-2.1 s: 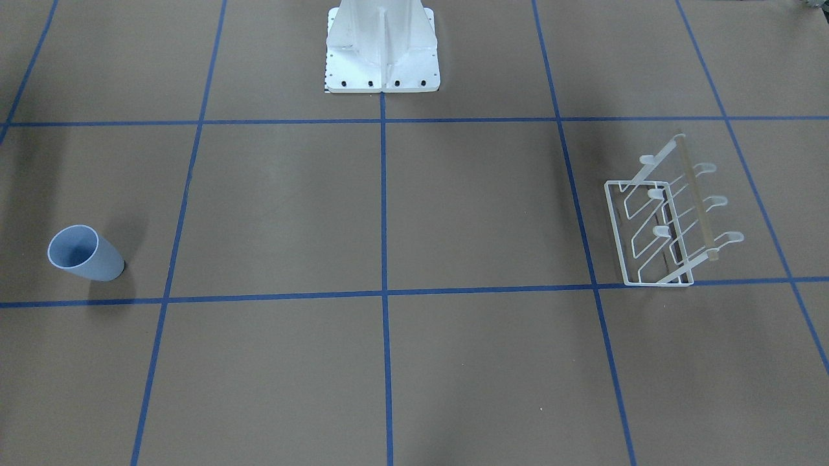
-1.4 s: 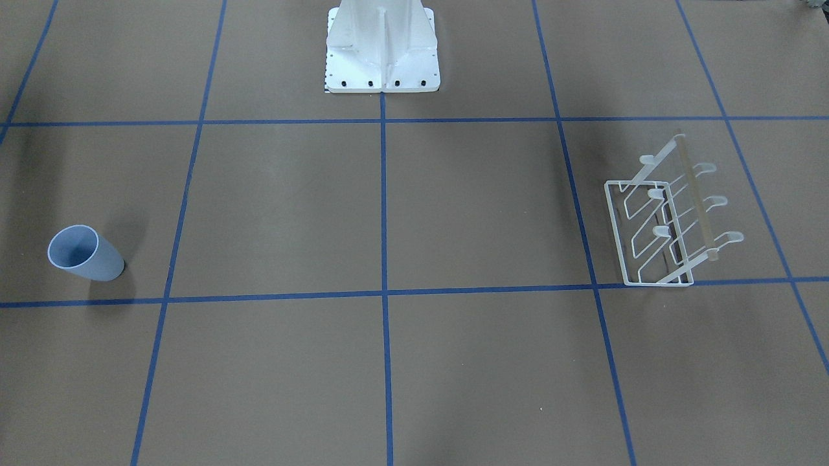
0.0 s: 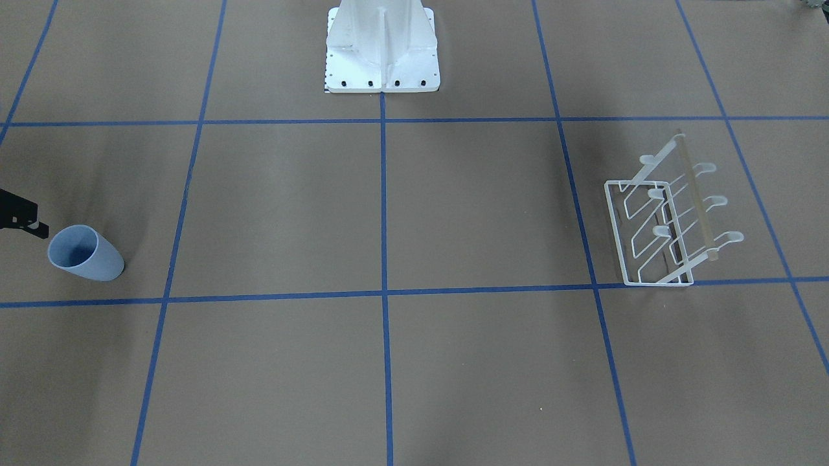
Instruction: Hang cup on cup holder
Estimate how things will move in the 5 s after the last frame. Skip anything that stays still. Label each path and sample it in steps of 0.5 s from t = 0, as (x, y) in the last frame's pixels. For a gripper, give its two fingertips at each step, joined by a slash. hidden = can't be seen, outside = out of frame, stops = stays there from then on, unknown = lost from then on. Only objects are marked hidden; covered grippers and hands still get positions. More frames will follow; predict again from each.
light blue cup: (87, 254) (87, 254) (87, 254) (91, 250) (100, 243) (120, 217) (146, 177) (187, 117) (248, 27) (290, 2) (305, 0)
left gripper: (47, 233)/(0, 249) (60, 236)/(12, 252) (73, 239)/(24, 256) (78, 241)/(40, 255) (77, 242)/(61, 249) (87, 218)/(80, 224) (106, 178)/(100, 187) (148, 122)/(145, 131) (227, 42)/(226, 50) (274, 10)/(274, 16) (289, 5)/(289, 13)
right gripper: outside outside outside outside outside outside outside (627, 161)/(665, 184) (508, 87)/(534, 125) (416, 24)/(429, 65) (372, 2)/(379, 29)

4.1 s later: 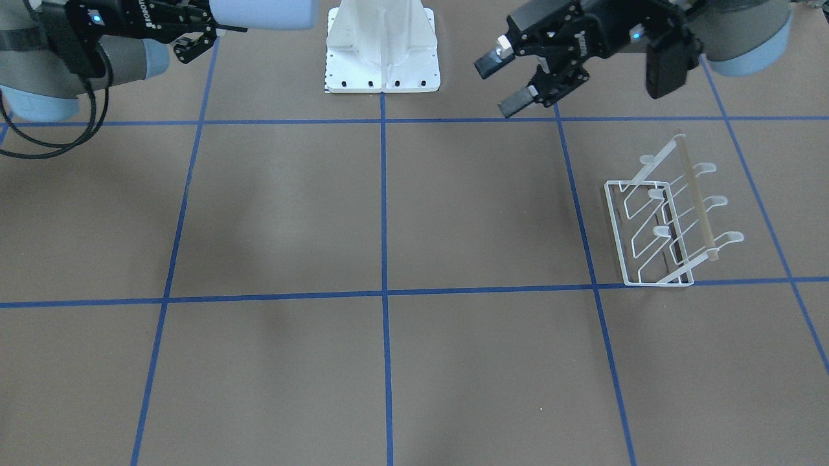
light blue cup: (263, 5) (298, 0) (306, 0) (307, 0) (306, 0) hidden hidden hidden (385, 83) (538, 158) (627, 192)
left gripper: (246, 22)/(246, 30) (283, 5)/(283, 12) (289, 6)/(289, 14) (290, 7)/(290, 15) (289, 9)/(289, 16) (285, 6)/(286, 24) (278, 0)/(281, 37) (179, 106)/(169, 151) (85, 223)/(53, 265) outside outside
right gripper: (479, 69)/(503, 110) (396, 10)/(406, 51) (366, 1)/(372, 23) outside outside outside outside outside (402, 45)/(437, 80) (544, 127)/(590, 143) (627, 168)/(676, 176)

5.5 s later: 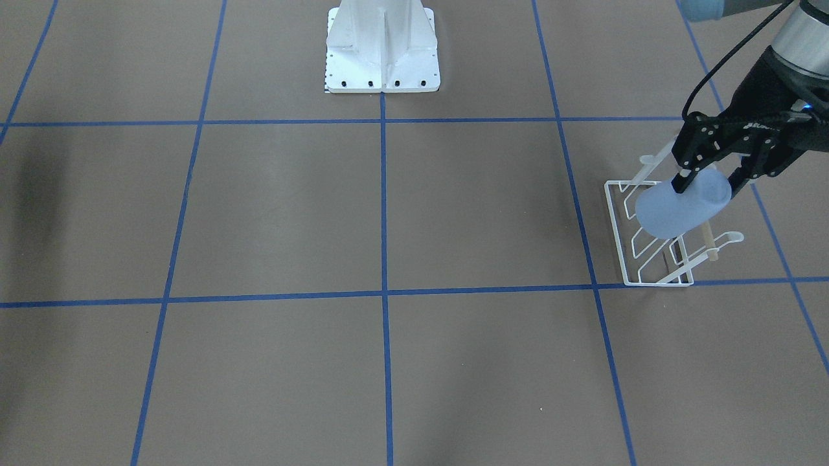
light blue cup: (683, 205) (682, 214) (681, 223) (680, 231) (664, 236) (647, 241) (639, 243) stops
right gripper: (677, 188)/(727, 194) (676, 200)/(724, 206) (674, 212)/(722, 217) (672, 224)/(719, 229) (675, 219)/(727, 226) (678, 215)/(735, 222) (709, 209)/(770, 216) (742, 206)/(806, 211) outside outside outside

